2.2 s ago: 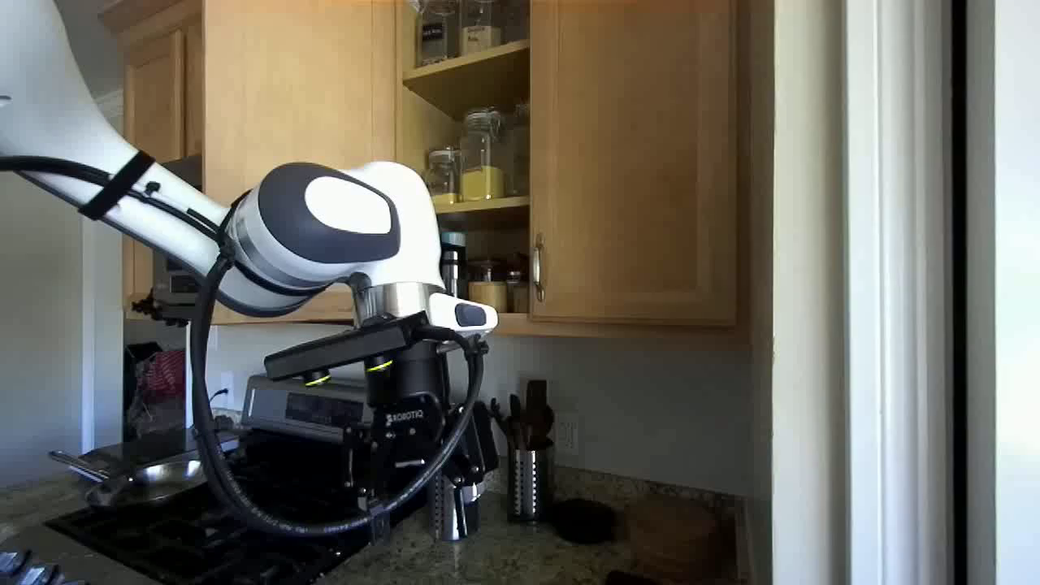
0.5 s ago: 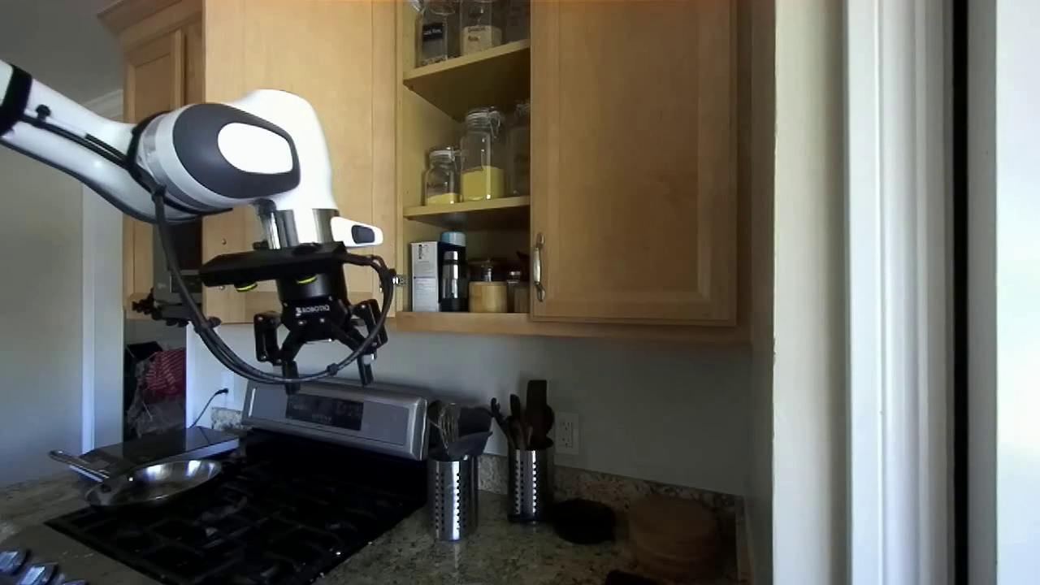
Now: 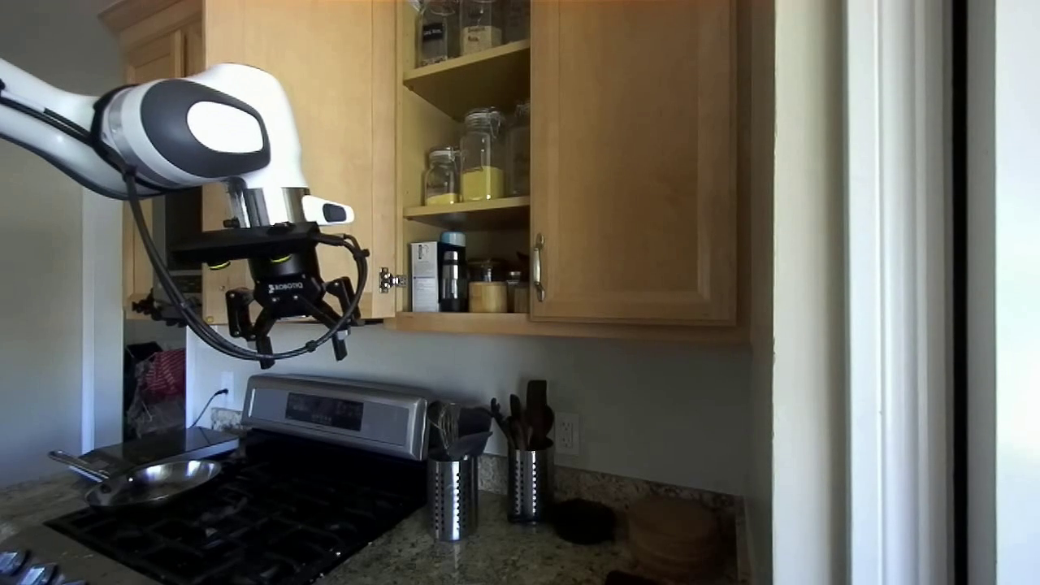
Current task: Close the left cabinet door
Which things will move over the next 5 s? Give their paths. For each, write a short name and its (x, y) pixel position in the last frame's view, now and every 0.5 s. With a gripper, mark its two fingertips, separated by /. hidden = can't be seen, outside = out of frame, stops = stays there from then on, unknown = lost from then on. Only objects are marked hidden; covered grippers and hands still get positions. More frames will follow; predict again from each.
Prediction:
wooden cabinet door: (299, 159) (299, 159) (299, 159) (299, 159) (299, 159) (299, 159) (299, 159) (308, 159) (344, 161) (375, 161) (364, 161)
gripper: (341, 358)/(274, 366) (318, 350)/(253, 351) (278, 301)/(218, 295) (230, 261)/(167, 253) (231, 243)/(174, 236) (267, 233)/(217, 231) (269, 229)/(222, 229) (285, 222)/(239, 228) (355, 208)/(314, 224) (405, 245)/(367, 262) (361, 277)/(314, 289)

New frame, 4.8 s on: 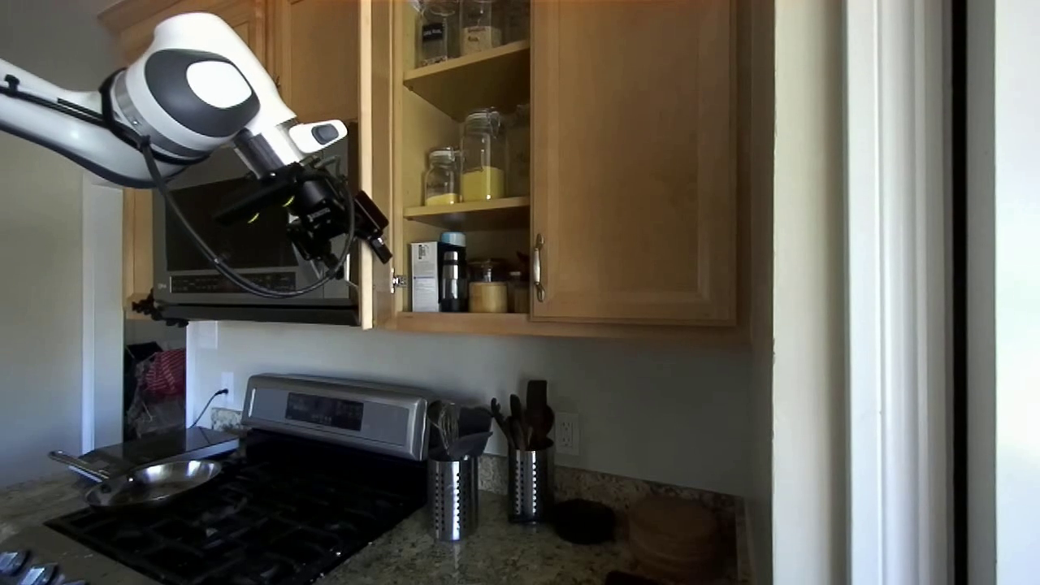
wooden cabinet door: (374, 161) (349, 161) (338, 161) (332, 161) (354, 161) (395, 161) (422, 161) (429, 161) (434, 161) stops
gripper: (387, 260)/(345, 276) (328, 287)/(281, 295) (303, 284)/(278, 289) (293, 284)/(279, 287) (324, 286)/(310, 287) (420, 285)/(409, 288) (451, 283)/(423, 293) (404, 282)/(353, 299) (355, 294)/(298, 302) (330, 332)/(272, 330) (322, 382)/(265, 375)

